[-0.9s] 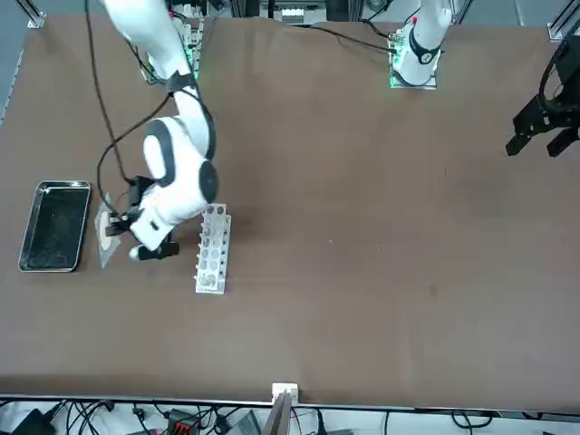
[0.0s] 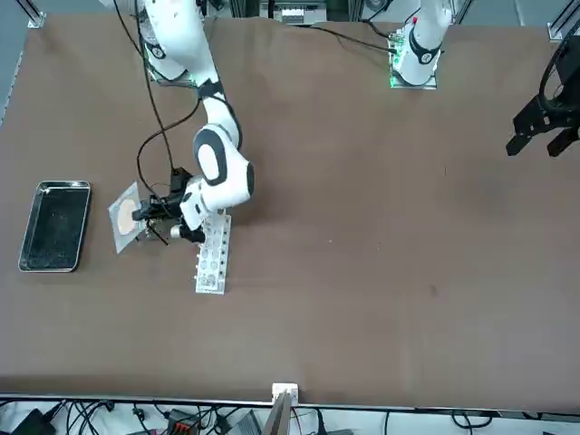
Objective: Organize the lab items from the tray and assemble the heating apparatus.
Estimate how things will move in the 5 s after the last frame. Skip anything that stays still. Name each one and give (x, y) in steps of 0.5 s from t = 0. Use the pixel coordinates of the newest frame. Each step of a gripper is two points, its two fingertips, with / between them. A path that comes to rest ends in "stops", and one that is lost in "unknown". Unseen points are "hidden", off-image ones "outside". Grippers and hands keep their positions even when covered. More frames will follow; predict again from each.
wire gauze with ceramic center: (128, 217) (129, 217) (131, 218) (133, 220) (134, 221) (135, 220) stops
left gripper: (132, 216)/(134, 218) (134, 216)/(136, 219) (136, 216)/(138, 219) (139, 218)/(140, 221) (140, 219)/(141, 222) (140, 219)/(142, 222) (142, 217)/(144, 220) (143, 216)/(145, 219) stops

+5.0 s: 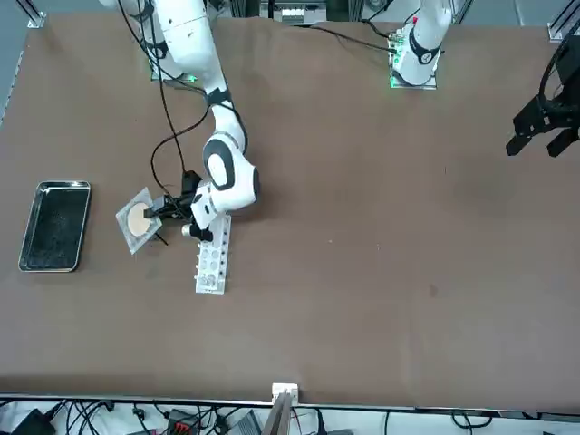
left gripper: (144, 213)/(146, 216) (143, 211)/(147, 216) (144, 208)/(152, 216) (145, 203)/(157, 212) (146, 196)/(158, 204) (141, 198)/(159, 202) (127, 198)/(150, 198) (101, 194)/(124, 197) (72, 200)/(96, 201) (50, 194)/(80, 191) (46, 177)/(84, 174)

